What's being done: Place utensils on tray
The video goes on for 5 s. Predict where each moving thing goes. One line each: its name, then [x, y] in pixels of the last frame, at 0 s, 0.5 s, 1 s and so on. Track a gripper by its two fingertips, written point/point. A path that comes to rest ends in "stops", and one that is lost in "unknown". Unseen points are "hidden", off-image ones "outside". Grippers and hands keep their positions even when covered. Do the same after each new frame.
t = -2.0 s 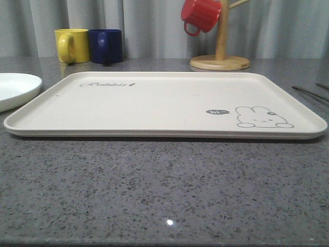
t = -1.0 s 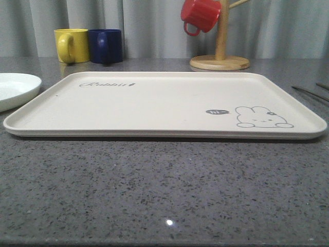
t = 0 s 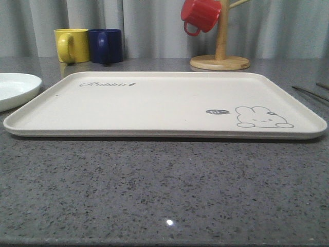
white plate: [15, 91] [15, 91] [15, 91] [16, 91] [17, 92] [12, 55] [34, 23] [89, 41] [114, 81] [116, 94] [117, 97]
robot's left gripper: outside outside outside outside outside outside outside [52, 39]/[53, 38] [74, 80]/[74, 80] [68, 82]/[81, 78] [40, 8]/[58, 3]

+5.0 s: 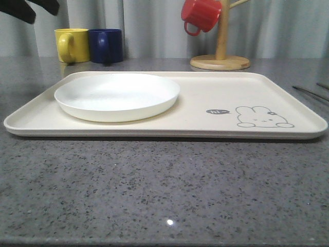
metal fork: [316, 95] [316, 95] [316, 95] [316, 95] [316, 95] [316, 95] [316, 95] [316, 95] [317, 95] [314, 77] [259, 80]
robot's left gripper: [40, 8]/[58, 3] outside outside outside stops
robot's right gripper: outside outside outside outside outside outside outside outside [321, 103]/outside [325, 81]/[328, 81] [245, 45]/[249, 45]

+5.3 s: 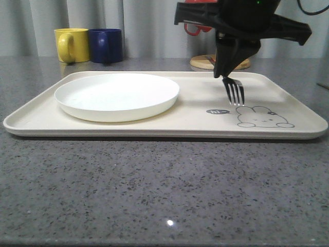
metal fork: [227, 81] [219, 93] [213, 103] stops
pair of metal chopsticks: [324, 86] [324, 86] [324, 86] [324, 86] [324, 86] [324, 86] [324, 86] [321, 65] [286, 51] [242, 89] [237, 105]
robot's right gripper: [221, 70]/[225, 71] [209, 94]/[213, 94] [202, 84]/[222, 88] [305, 27]/outside outside outside outside outside [278, 39]/[285, 41] [234, 86]/[241, 87] [230, 95]/[240, 97]

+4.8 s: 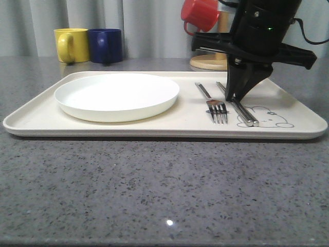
metal spoon: hidden hidden hidden hidden hidden hidden hidden [295, 67] [273, 98] [273, 101] [273, 104]
robot's right gripper: [232, 95]/[238, 96] [226, 90]/[247, 93] outside outside outside outside outside [273, 59]/[277, 60] [262, 91]/[266, 91] [255, 91]/[273, 92] [286, 42]/[309, 43]

